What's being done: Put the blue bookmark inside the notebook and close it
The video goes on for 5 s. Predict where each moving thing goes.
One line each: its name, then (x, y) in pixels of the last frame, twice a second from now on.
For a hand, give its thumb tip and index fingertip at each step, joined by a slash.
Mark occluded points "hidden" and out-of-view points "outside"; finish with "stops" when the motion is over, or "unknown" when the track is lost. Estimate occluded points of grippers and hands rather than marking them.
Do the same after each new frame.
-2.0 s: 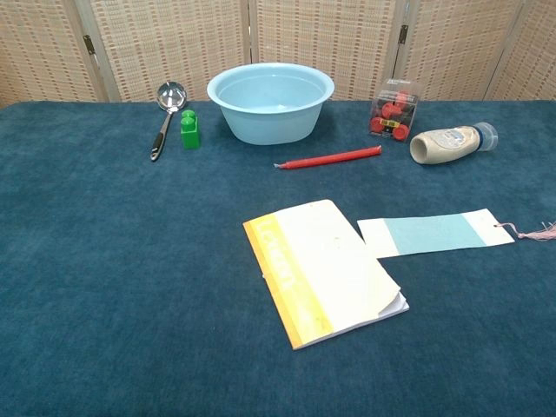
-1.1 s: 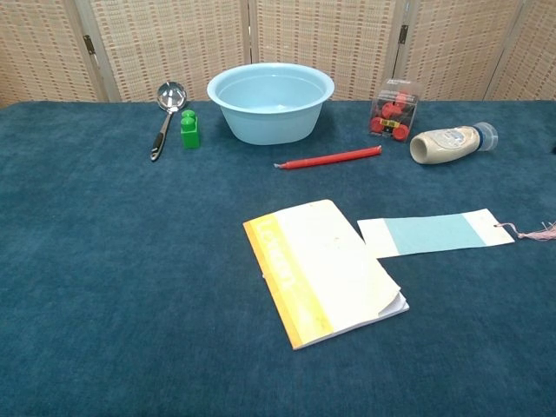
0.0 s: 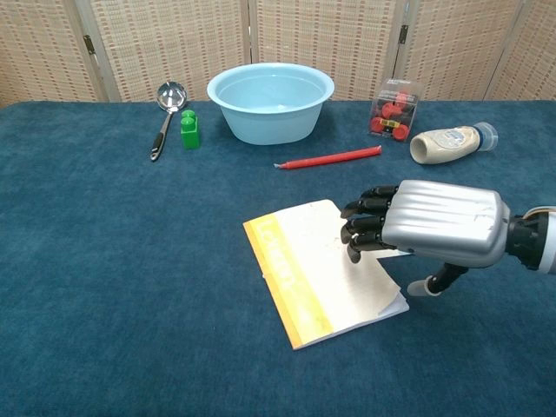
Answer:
white and yellow notebook: (323, 272) (319, 269) (303, 262) (287, 257) (283, 255) (312, 255) (317, 258) (279, 276) (265, 290) stops
right robot hand: (410, 289)/(355, 261) (394, 293)/(341, 274) (372, 289)/(331, 277) (347, 286)/(330, 281) (335, 273)/(325, 268) (368, 247)/(358, 240) (299, 253)/(289, 252) (194, 298)/(180, 297) (192, 302)/(41, 261) (274, 207)/(218, 188) (404, 220)/(359, 186)

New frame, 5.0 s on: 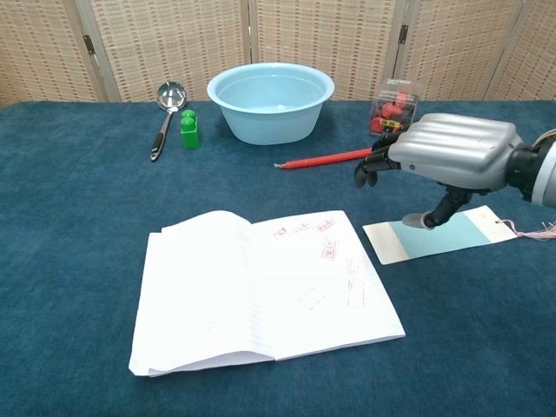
blue bookmark with pink tassel: (439, 235) (439, 235) (439, 235) (439, 235) (441, 239) (441, 239) (441, 239) (442, 239) (445, 232) (428, 221) (384, 223)
right robot hand: (404, 220)/(359, 186) (334, 204)/(298, 190) (316, 208)/(284, 200) (336, 222)/(300, 210) (365, 225)/(324, 201) (442, 243)/(381, 189) (460, 248)/(404, 206) (465, 255)/(414, 218) (465, 248)/(419, 216) (451, 235)/(401, 205) (410, 231)/(351, 208)

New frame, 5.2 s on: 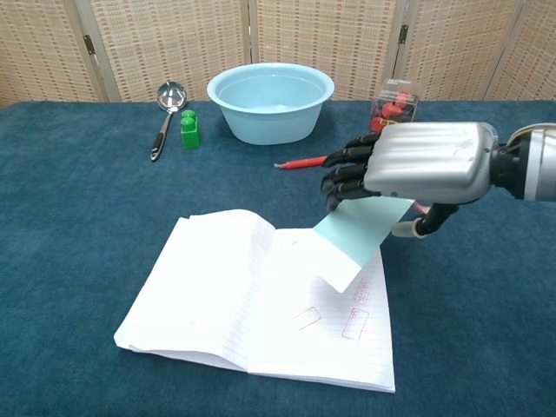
blue bookmark with pink tassel: (366, 223) (319, 279) (296, 295) (292, 290) (292, 288) (287, 293) (283, 296) stops
right robot hand: (394, 229)/(331, 209) (353, 265)/(285, 266) (327, 277)/(262, 287) (323, 276)/(258, 288) (323, 275)/(257, 287) (324, 271)/(246, 280) (319, 252)/(242, 252) (364, 200)/(298, 181) (497, 158)/(434, 127) outside outside
left robot hand: outside outside outside outside outside outside outside outside (0, 265)/(36, 171) (38, 293)/(89, 197) (85, 330)/(153, 233)

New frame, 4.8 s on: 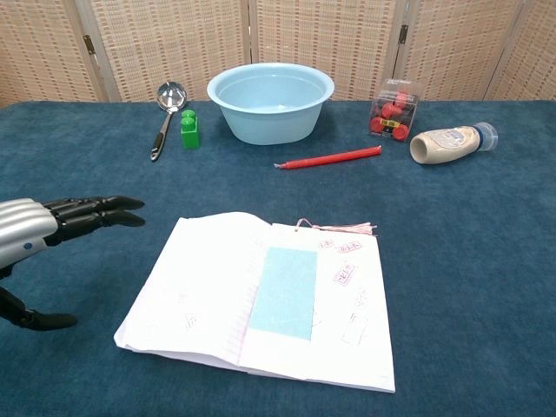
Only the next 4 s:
white and yellow notebook: (261, 298) (261, 298) (261, 298) (261, 295) (278, 282) (313, 287) (329, 300) stops
blue bookmark with pink tassel: (283, 296) (283, 296) (283, 296) (286, 296) (295, 293) (297, 293) hidden hidden hidden
left robot hand: (76, 321)/(143, 222) (99, 345)/(168, 248) (129, 352)/(193, 253) (142, 340)/(201, 229) (174, 293)/(226, 167) (240, 272)/(289, 136) (314, 307)/(365, 172) (197, 258)/(232, 142) outside

